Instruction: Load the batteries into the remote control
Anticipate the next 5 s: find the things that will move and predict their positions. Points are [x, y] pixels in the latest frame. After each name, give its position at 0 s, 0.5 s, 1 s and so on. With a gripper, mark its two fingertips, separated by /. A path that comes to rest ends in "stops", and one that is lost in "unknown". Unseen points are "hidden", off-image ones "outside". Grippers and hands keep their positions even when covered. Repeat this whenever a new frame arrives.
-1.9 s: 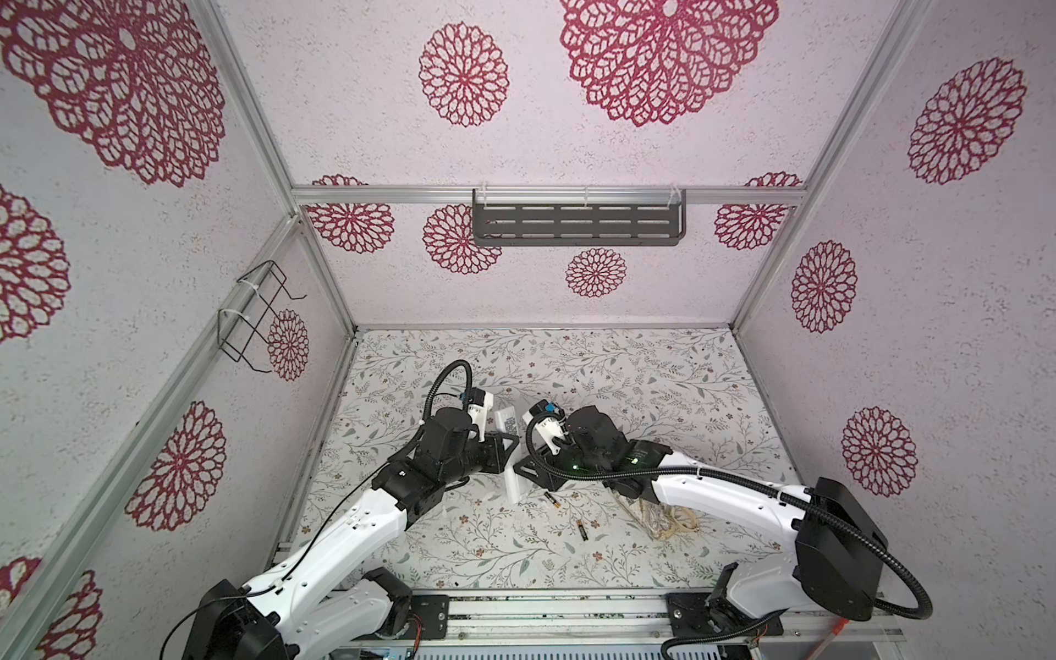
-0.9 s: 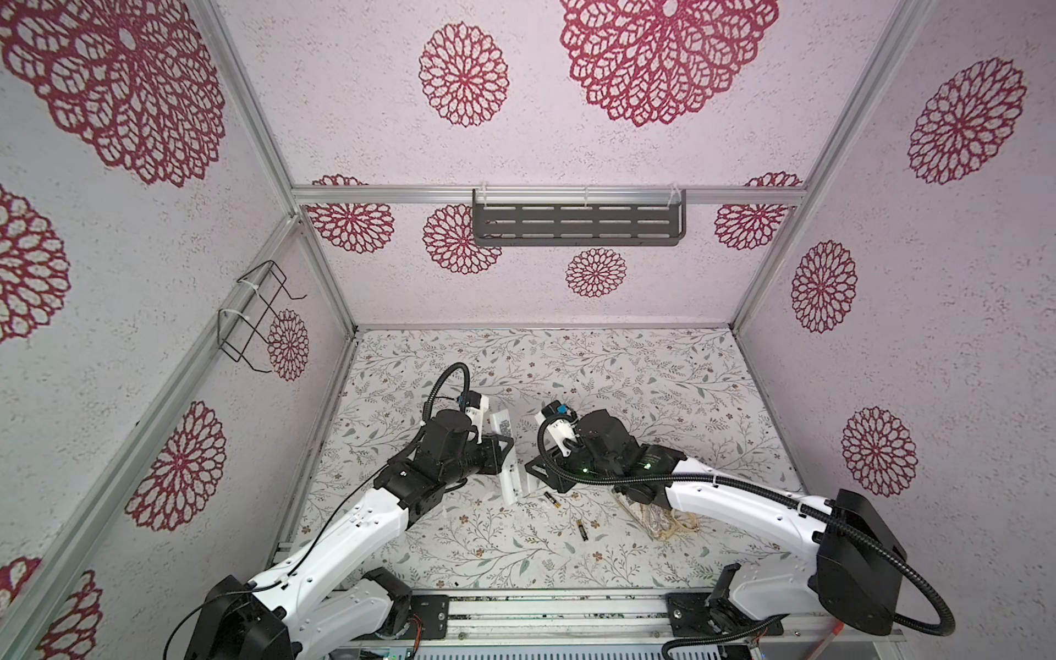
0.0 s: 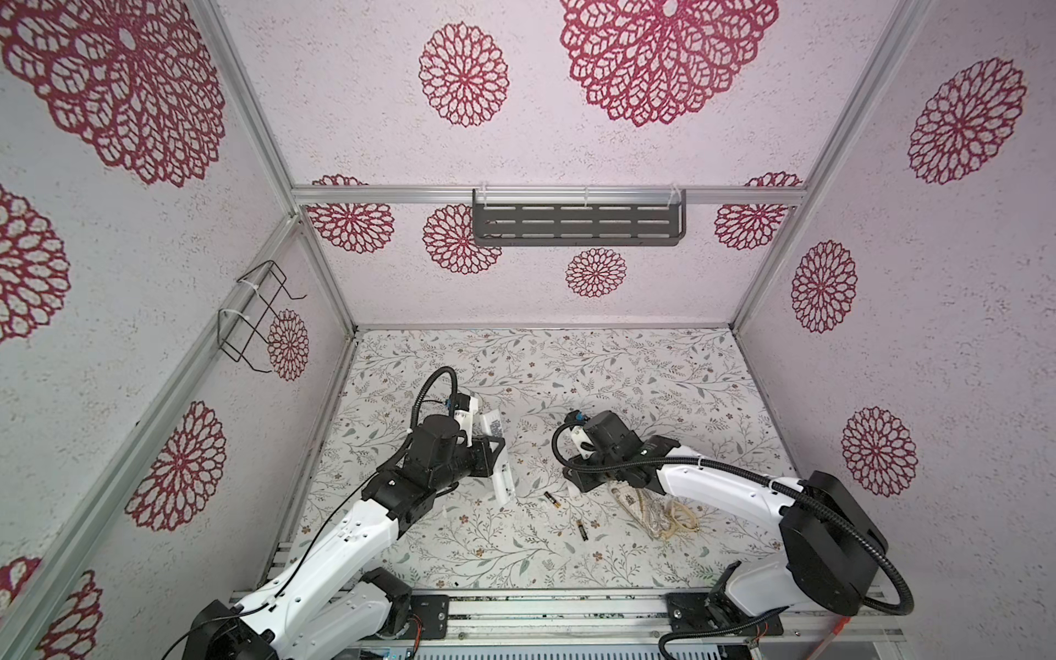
robot's right gripper: [565, 474]/[575, 469] [569, 478]/[579, 473] [572, 482]/[583, 477] [567, 469]/[586, 461] [556, 482]/[576, 470] [556, 501]/[572, 490] [572, 519]/[586, 511] [576, 525]/[588, 518] stops

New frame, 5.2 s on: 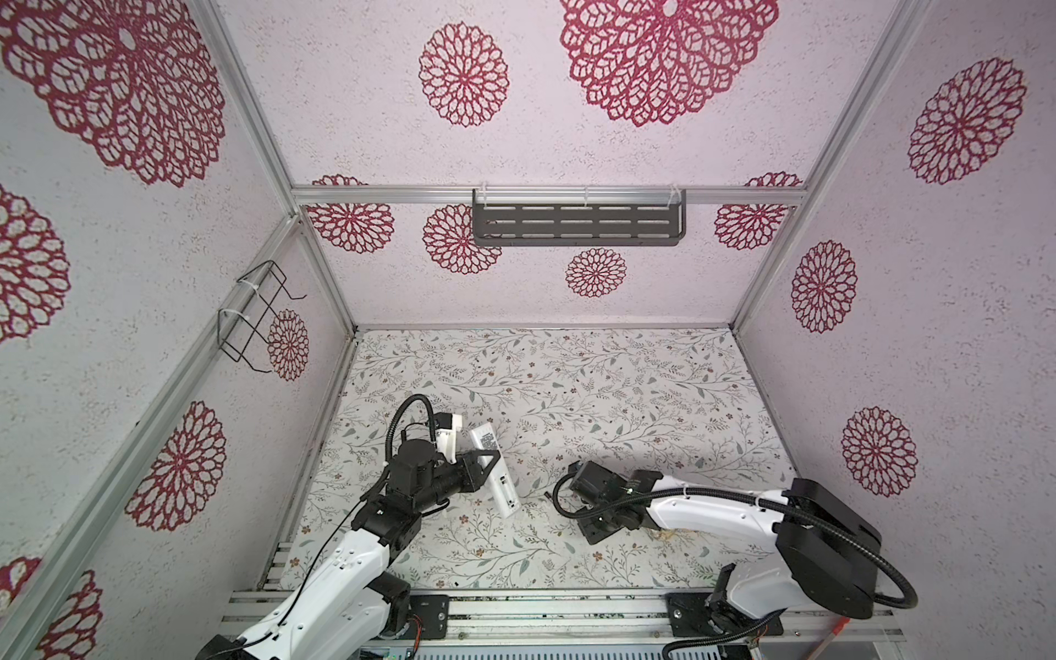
white remote control: [495, 469] [496, 467] [498, 461] [502, 452] [505, 449] [505, 450] [504, 449] stops
small black battery: hidden hidden hidden hidden [543, 473] [532, 468] [521, 466] [516, 466] [513, 467] stops
robot's left gripper: [493, 456]/[498, 455] [493, 455]/[498, 454] [494, 446]/[499, 445] [496, 437]/[501, 436] stops
robot's right gripper: [587, 527]/[591, 525] [576, 500]/[580, 498] [571, 484]/[575, 482] [562, 479]/[565, 476] [541, 473]/[544, 470] [531, 469]/[534, 466] [519, 463]/[521, 460] [514, 463]/[517, 460] [511, 467]/[513, 463] stops

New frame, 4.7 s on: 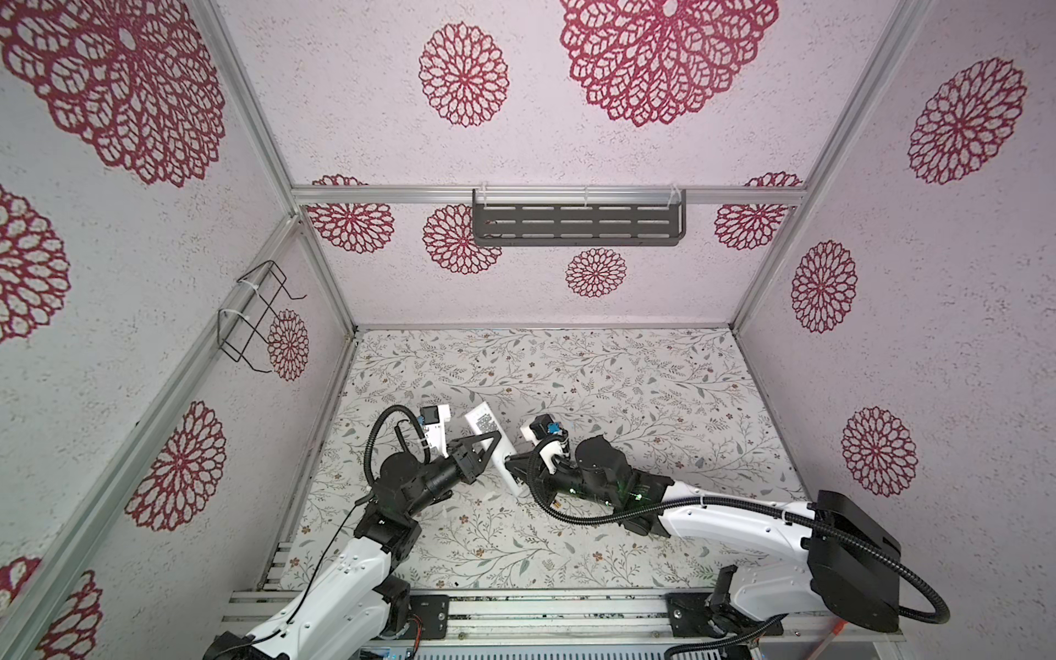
robot's right gripper: [506, 465]/[509, 462] [504, 466]/[508, 461] [503, 468]/[507, 463] [505, 463]/[508, 459] [510, 459]/[513, 455] [509, 459]/[512, 455] [507, 463]/[513, 455] [505, 468]/[516, 453] [511, 471]/[523, 453] [532, 472]/[546, 447] [534, 487]/[540, 452]

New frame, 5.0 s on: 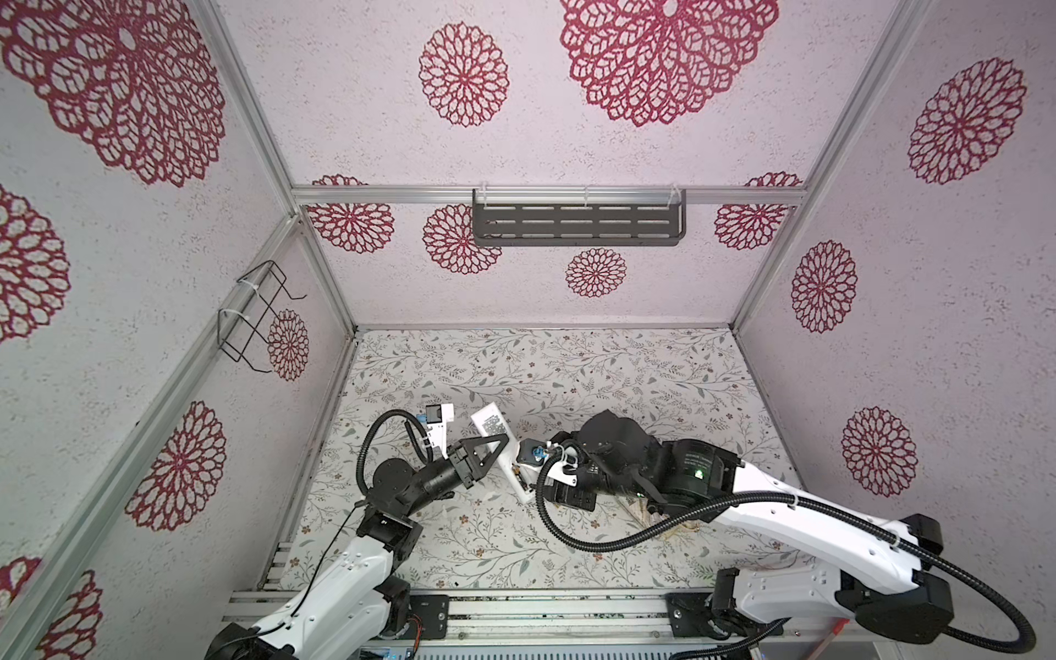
robot's right gripper: [534, 486]/[540, 452] [535, 492]/[534, 466] [528, 487]/[526, 470] [523, 483]/[521, 470] stops

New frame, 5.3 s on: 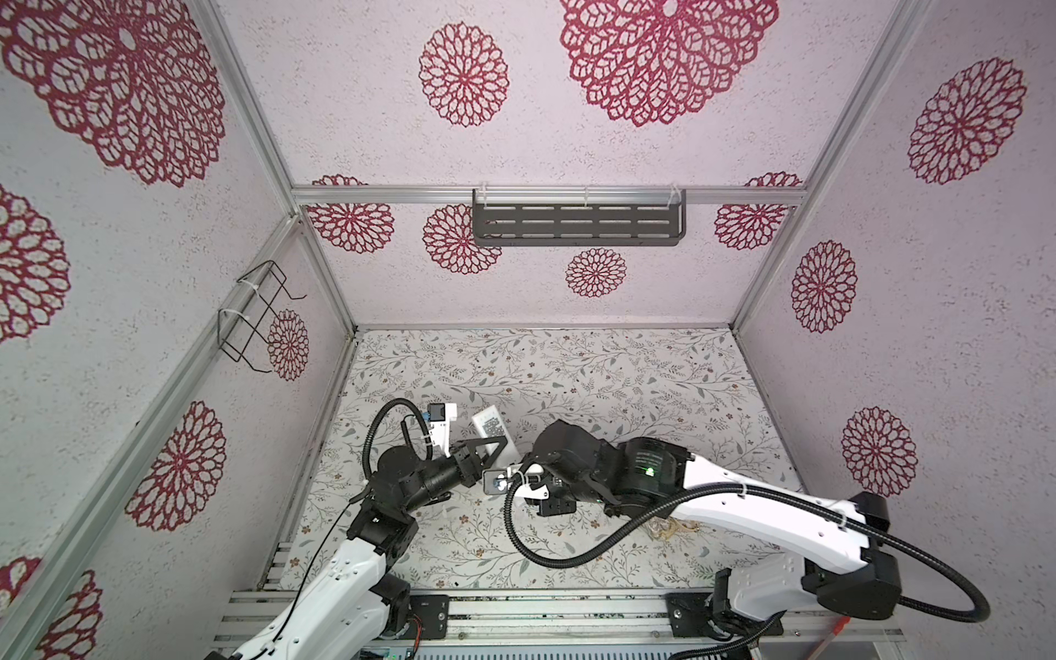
white remote control: [503, 454] [493, 467] [478, 474] [475, 470] [476, 469] [477, 469] [477, 469] [479, 467] stops
robot's left gripper: [502, 440]/[505, 440] [490, 452]/[495, 451] [476, 461]/[482, 459] [472, 457]/[478, 455] [474, 456]/[479, 454] [475, 454]/[480, 452] [474, 456]/[480, 454] [475, 450]/[480, 448] stops
robot's right gripper: [521, 485]/[521, 466] [555, 472]/[565, 450] [551, 492]/[562, 475] [542, 496]/[551, 483] [549, 505]/[557, 493] [551, 506]/[559, 497] [553, 506]/[558, 500] [555, 505]/[558, 502] [552, 489]/[555, 486] [535, 480]/[538, 477] [513, 479]/[516, 476]

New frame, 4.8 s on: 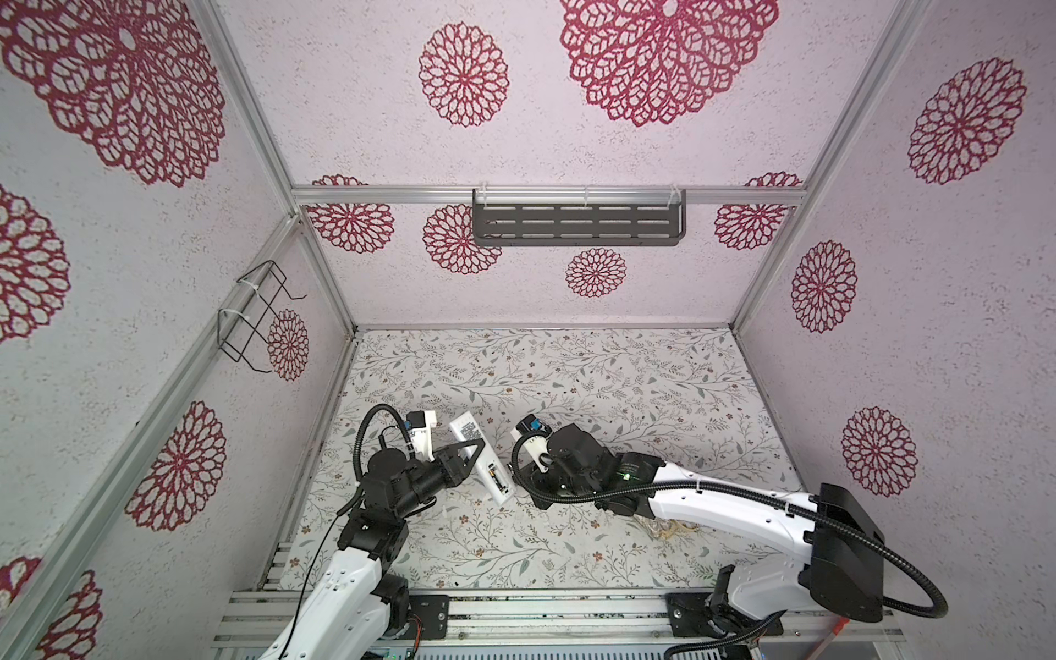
robot's left gripper: [479, 444]/[483, 443] [479, 445]/[483, 444] [478, 447]/[481, 446] [477, 447]/[481, 445] [477, 447]/[481, 445] [477, 447]/[481, 446] [478, 448]/[482, 446] [481, 449]/[485, 448] [490, 450]/[493, 449] [496, 454]/[498, 452] [498, 455]/[500, 453]
robot's right gripper: [515, 477]/[518, 475] [509, 480]/[512, 477] [503, 485]/[506, 482] [502, 487]/[505, 485] [500, 487]/[503, 485] [498, 490]/[505, 484] [494, 495]/[507, 484] [499, 487]/[515, 471] [524, 509]/[529, 489] [528, 515]/[530, 500] [527, 512]/[529, 501]

